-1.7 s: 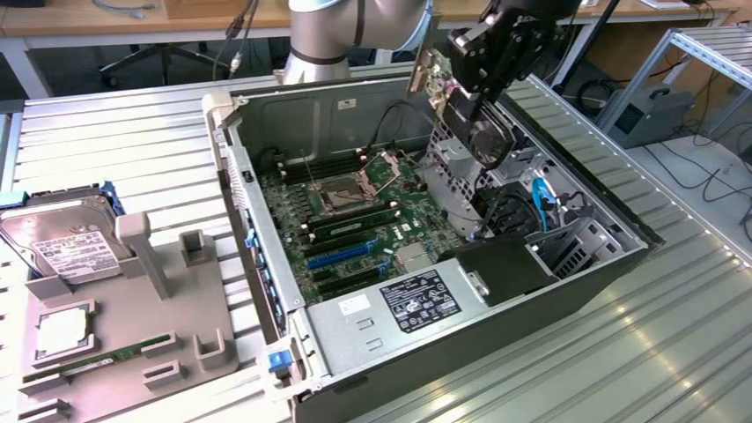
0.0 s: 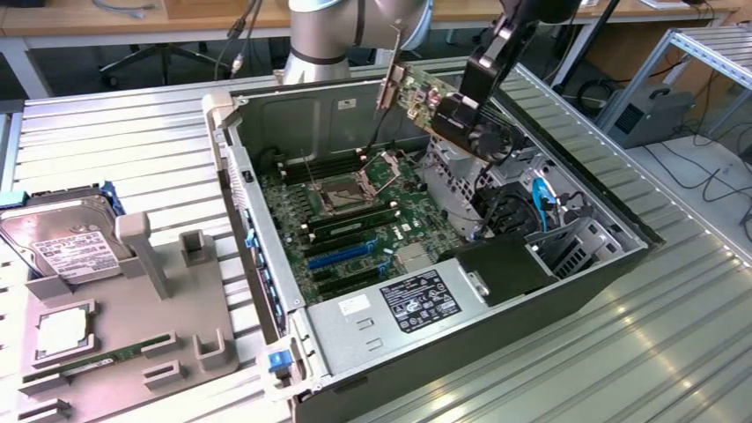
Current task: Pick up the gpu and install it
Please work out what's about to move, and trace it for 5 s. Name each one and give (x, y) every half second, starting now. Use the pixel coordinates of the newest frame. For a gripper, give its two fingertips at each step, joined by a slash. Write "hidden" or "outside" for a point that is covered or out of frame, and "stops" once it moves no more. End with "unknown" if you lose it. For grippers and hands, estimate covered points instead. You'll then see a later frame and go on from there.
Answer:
green graphics card with black cooler: (451, 115) (449, 117) (446, 119) (442, 123) (438, 128) (437, 131) (436, 135) (434, 138) (432, 141) (428, 144) (419, 148)
gripper: (472, 108)/(466, 116) (470, 109)/(465, 117) (467, 111)/(465, 121) (464, 113)/(466, 123) (463, 116)/(468, 126) (462, 117)/(468, 128) (461, 119)/(469, 130) (460, 119)/(469, 129) (456, 122)/(464, 132) (451, 124)/(459, 134) (436, 128)/(444, 138)

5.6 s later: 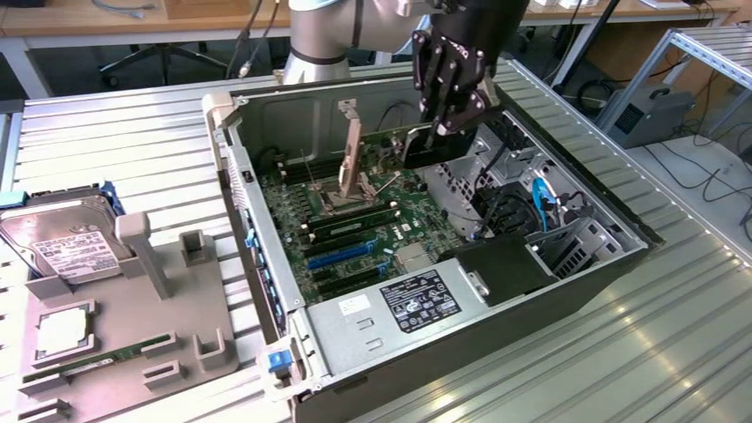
green graphics card with black cooler: (408, 153) (397, 159) (388, 166) (382, 176) (377, 186) (371, 195) (367, 205) (365, 210) (364, 212) (360, 214) (356, 218)
gripper: (427, 131)/(434, 142) (415, 136)/(422, 146) (406, 145)/(413, 155) (403, 153)/(410, 163) (397, 166)/(403, 176) (391, 177)/(397, 187) (385, 189)/(391, 199) (383, 194)/(388, 204) (383, 195)/(388, 205) (377, 197)/(383, 207) (374, 203)/(380, 212)

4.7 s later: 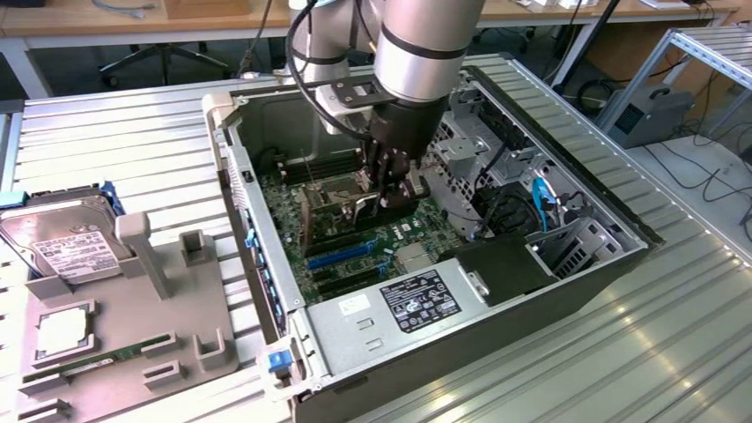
green graphics card with black cooler: (358, 215) (355, 220) (351, 225) (348, 230) (345, 233) (344, 233) (341, 235) (340, 235) stops
gripper: (376, 198)/(381, 208) (372, 207)/(377, 217) (368, 211)/(373, 221) (364, 213)/(369, 224) (360, 215)/(365, 226) (360, 217)/(365, 227) (356, 218)/(361, 228) (355, 218)/(360, 229) (353, 219)/(358, 229) stops

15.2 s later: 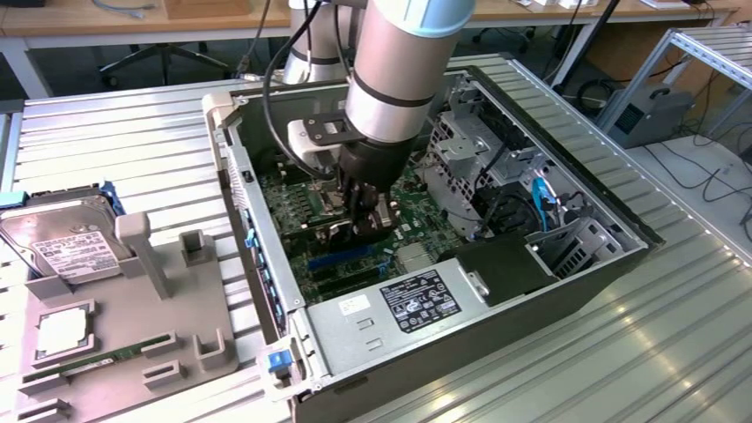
green graphics card with black cooler: (335, 241) (336, 240) (338, 238) (338, 237) (337, 237) (342, 235) (347, 232) (349, 229) (352, 225) stops
gripper: (349, 221)/(353, 231) (349, 221)/(353, 231) (350, 219)/(355, 230) (353, 218)/(358, 228) (355, 221)/(360, 232) (357, 221)/(362, 231) (366, 219)/(372, 229) (370, 206)/(375, 216) stops

